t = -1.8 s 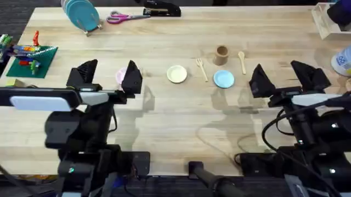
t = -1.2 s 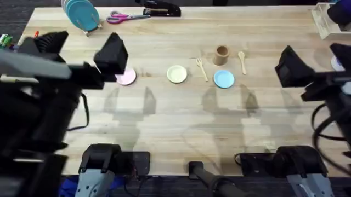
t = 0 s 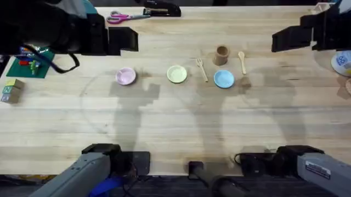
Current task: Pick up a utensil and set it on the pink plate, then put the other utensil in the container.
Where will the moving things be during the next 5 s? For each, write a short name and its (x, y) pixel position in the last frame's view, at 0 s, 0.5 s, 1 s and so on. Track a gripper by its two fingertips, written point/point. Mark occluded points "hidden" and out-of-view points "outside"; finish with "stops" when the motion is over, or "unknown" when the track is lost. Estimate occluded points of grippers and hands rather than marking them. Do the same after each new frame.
left gripper: (92, 48)/(137, 48) (122, 52)/(163, 51) (151, 56)/(189, 55) (181, 60)/(216, 58) (189, 64)/(220, 62) (189, 66)/(219, 64) (190, 68)/(218, 66) (189, 69)/(217, 67) (189, 70)/(214, 67) (191, 69)/(210, 67) (197, 68)/(203, 68)

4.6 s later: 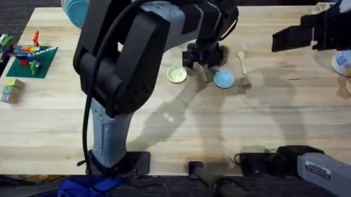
wooden fork: (202, 70) (200, 70) (197, 72) (196, 56) (174, 56) (148, 59) (121, 63) (123, 71) (126, 78) stops
left gripper: (192, 68)/(210, 67) (199, 68)/(202, 68) (196, 70)/(199, 70) (195, 54)/(198, 55) (173, 53)/(177, 53) (147, 55)/(151, 55) (120, 57)/(124, 57) (122, 66)/(126, 67) (125, 75)/(128, 76) stops

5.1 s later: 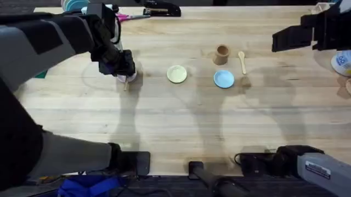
left gripper: (126, 76)/(129, 76) (115, 76)/(139, 74) (103, 60)/(137, 57) (97, 47)/(138, 46) (119, 48)/(153, 63) (146, 52)/(171, 78) (152, 52)/(173, 80) (154, 44)/(174, 73) stops
right gripper: (273, 50)/(313, 49) (273, 50)/(313, 49) (273, 50)/(313, 49) (273, 50)/(313, 49) (273, 50)/(313, 49) (272, 49)/(312, 48) (269, 44)/(308, 43) (254, 49)/(287, 47) (242, 55)/(271, 54) (233, 60)/(258, 60) (232, 60)/(255, 61)

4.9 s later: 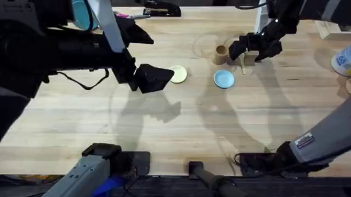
wooden spoon: (242, 62) (242, 62) (242, 62) (241, 62) (241, 62) (246, 60) (263, 34) (259, 16) (243, 7) (238, 6) (234, 13)
right gripper: (231, 60)/(255, 61) (234, 60)/(253, 60) (235, 60)/(249, 60) (240, 60)/(242, 61) (240, 60)/(243, 61) (244, 58)/(247, 59) (261, 30)/(264, 32) (256, 10)/(258, 12) (242, 4)/(243, 5) (238, 5)/(239, 3) (234, 13)/(235, 10)

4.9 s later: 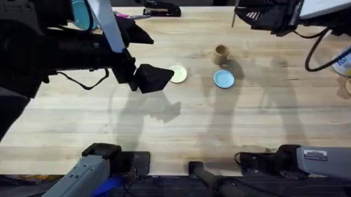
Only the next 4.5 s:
wooden spoon: (235, 11) (231, 20) (227, 31) (222, 41) (219, 47) stops
right gripper: (235, 11)/(236, 8) (230, 21)/(231, 19) (227, 31)/(228, 28) (222, 41)/(223, 38) (217, 50)/(218, 47) (216, 57)/(220, 33) (220, 42)/(225, 14) (230, 30)/(240, 14) (244, 55)/(261, 41) (258, 79)/(285, 62)

